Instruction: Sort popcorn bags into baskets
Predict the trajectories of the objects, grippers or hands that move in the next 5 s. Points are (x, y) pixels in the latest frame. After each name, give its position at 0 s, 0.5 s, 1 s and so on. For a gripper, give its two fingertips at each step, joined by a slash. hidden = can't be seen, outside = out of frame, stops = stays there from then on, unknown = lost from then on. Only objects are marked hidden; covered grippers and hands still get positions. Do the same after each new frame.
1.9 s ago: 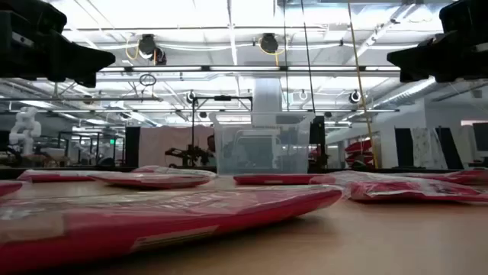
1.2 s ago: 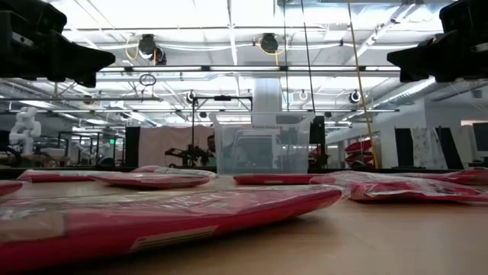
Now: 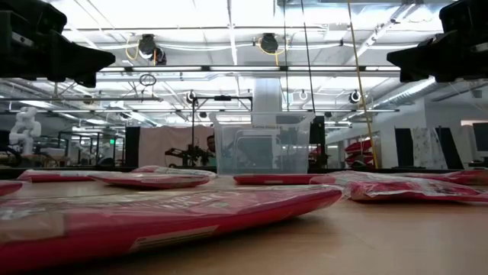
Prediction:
robot's right gripper: (391, 70)/(391, 70) (391, 70)/(391, 70) (391, 70)/(391, 70) (391, 70)/(391, 70) (391, 66)/(391, 66) (384, 68)/(384, 68) (378, 100)/(378, 100) (368, 132)/(366, 130) (377, 162)/(371, 153) (393, 169)/(382, 157) (395, 180)/(387, 170)

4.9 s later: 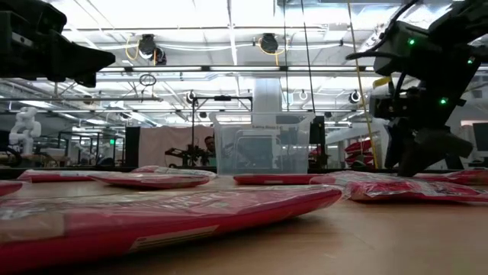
red popcorn bag: (366, 176) (365, 176) (340, 157) (321, 143) (308, 132) (300, 124) (295, 122) (268, 112) (225, 94) (214, 50) (242, 51)
robot's left gripper: (113, 57)/(111, 56) (113, 57)/(111, 55) (118, 40)/(116, 38) (142, 42)/(138, 37) (219, 55)/(218, 49) (267, 108)/(275, 112) (279, 125)/(282, 127) (249, 105)/(250, 105) (207, 95)/(207, 95) (204, 41)/(204, 41) (235, 42)/(235, 42)
robot's right gripper: (396, 178)/(387, 166) (385, 176)/(384, 175) (348, 141)/(348, 141) (333, 116)/(333, 116) (319, 97)/(319, 97) (315, 91)/(315, 91) (314, 89)/(314, 89) (307, 66)/(309, 69) (267, 49)/(276, 56) (282, 96)/(287, 95) (301, 117)/(303, 113)

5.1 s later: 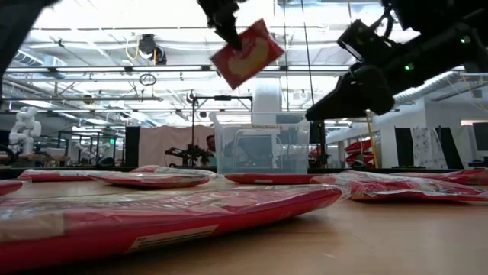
red popcorn bag: (248, 54) (256, 99) (255, 118) (254, 139) (264, 172) stops
red popcorn bag: (279, 179) (279, 179) (279, 179) (279, 179) (279, 179) (279, 179) (279, 179) (279, 179) (279, 179) (290, 179) (294, 170)
robot's left gripper: (241, 49)/(241, 49) (250, 92)/(250, 92) (249, 111)/(249, 111) (249, 123)/(249, 123) (250, 128)/(251, 129) (246, 71)/(248, 70) (254, 34)/(255, 32) (229, 117)/(231, 117) (222, 154)/(226, 161) (236, 191)/(238, 195) (243, 157)/(243, 158)
robot's right gripper: (306, 118)/(308, 115) (339, 111)/(339, 115) (346, 108)/(344, 113) (346, 108)/(344, 112) (346, 109)/(344, 112) (348, 114)/(346, 118) (337, 106)/(336, 109) (308, 123)/(309, 122) (293, 116)/(296, 120) (303, 113)/(304, 117) (296, 101)/(299, 104)

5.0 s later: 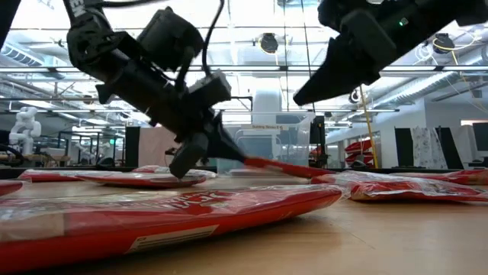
red popcorn bag: (294, 170) (299, 160) (296, 151) (289, 136) (287, 95) (307, 56) (314, 40) (311, 45) (314, 51) (311, 51) (277, 71)
robot's left gripper: (243, 157)/(243, 158) (253, 136)/(253, 136) (258, 123)/(258, 123) (260, 86)/(261, 86) (201, 33)/(201, 29) (219, 70)/(218, 63) (264, 78)/(260, 61) (271, 108)/(256, 64) (268, 88)/(255, 61) (262, 82)/(261, 79) (236, 62)/(235, 60)
robot's right gripper: (296, 101)/(299, 104) (300, 124)/(300, 119) (293, 158)/(298, 146) (291, 136)/(291, 135) (305, 83)/(304, 83) (331, 50)/(330, 48) (345, 22)/(344, 20) (326, 49)/(324, 47) (311, 52)/(310, 51) (303, 61)/(296, 53) (315, 42)/(307, 35)

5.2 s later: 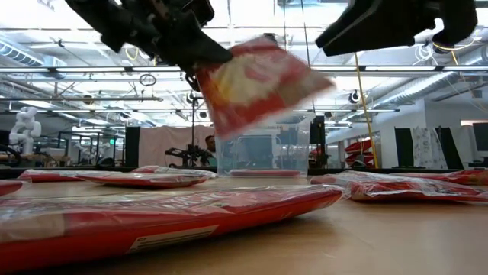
red popcorn bag: (261, 86) (281, 74) (287, 66) (293, 59) (293, 55) (266, 69) (261, 102) (261, 139) (258, 161) (258, 167) (258, 167)
robot's left gripper: (231, 62)/(230, 61) (244, 40)/(245, 39) (255, 41)/(255, 40) (245, 47)/(252, 34) (214, 48)/(224, 24) (217, 57)/(224, 46) (216, 55)/(221, 44) (215, 57)/(220, 46) (209, 60)/(214, 49) (171, 108)/(175, 104) (159, 117)/(162, 114)
robot's right gripper: (326, 49)/(320, 43) (299, 55)/(305, 66) (293, 59)/(293, 70) (299, 67)/(299, 68) (290, 28)/(290, 29) (262, 62)/(262, 62) (263, 99)/(263, 99) (262, 119)/(262, 120) (256, 97)/(258, 100) (256, 48)/(256, 53) (305, 97)/(304, 104)

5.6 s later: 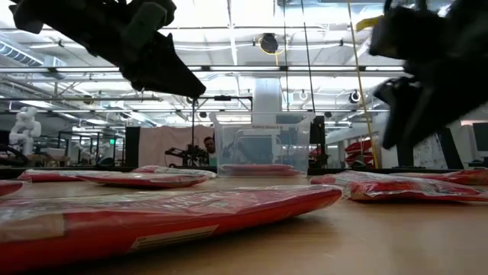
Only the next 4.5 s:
red popcorn bag: (404, 188) (389, 187) (358, 185) (342, 183) (332, 182) (326, 182) (326, 182) (323, 181) (315, 178) (291, 164)
robot's left gripper: (201, 93)/(204, 89) (213, 78)/(217, 73) (213, 79)/(217, 75) (210, 85)/(214, 82) (218, 90)/(223, 87) (261, 118)/(270, 120) (275, 149)/(286, 159) (281, 162)/(285, 167) (276, 173)/(278, 178) (275, 175)/(277, 181)
robot's right gripper: (410, 146)/(390, 148) (459, 186)/(415, 174) (356, 163)/(344, 149) (389, 189)/(357, 165) (365, 190)/(361, 187) (327, 149)/(327, 149) (357, 174)/(349, 165) (367, 184)/(349, 162) (352, 188)/(334, 169) (315, 156)/(308, 147)

